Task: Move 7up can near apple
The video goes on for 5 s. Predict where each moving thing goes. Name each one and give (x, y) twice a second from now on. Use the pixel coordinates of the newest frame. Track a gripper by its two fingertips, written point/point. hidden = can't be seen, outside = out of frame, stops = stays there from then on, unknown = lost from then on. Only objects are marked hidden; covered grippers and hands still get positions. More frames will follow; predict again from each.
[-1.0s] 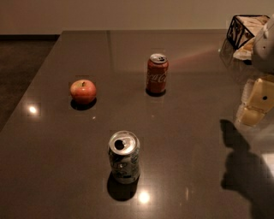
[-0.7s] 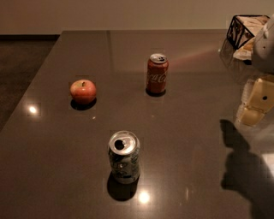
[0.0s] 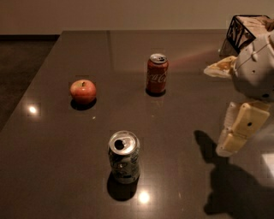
silver-green 7up can: (124, 157) (124, 157) (124, 157) (124, 157) (124, 157) (124, 156) (121, 141) (116, 121) (105, 104) (99, 98) (98, 96)
robot gripper: (205, 71)/(220, 153) (174, 87)/(185, 173) (149, 99)/(154, 189) (136, 108)/(135, 194) (126, 116)/(122, 193) (114, 129)/(110, 171) (110, 118)/(106, 149) (104, 101)/(99, 125) (95, 85)/(87, 104) (88, 81)/(81, 98) (88, 80)/(81, 96)

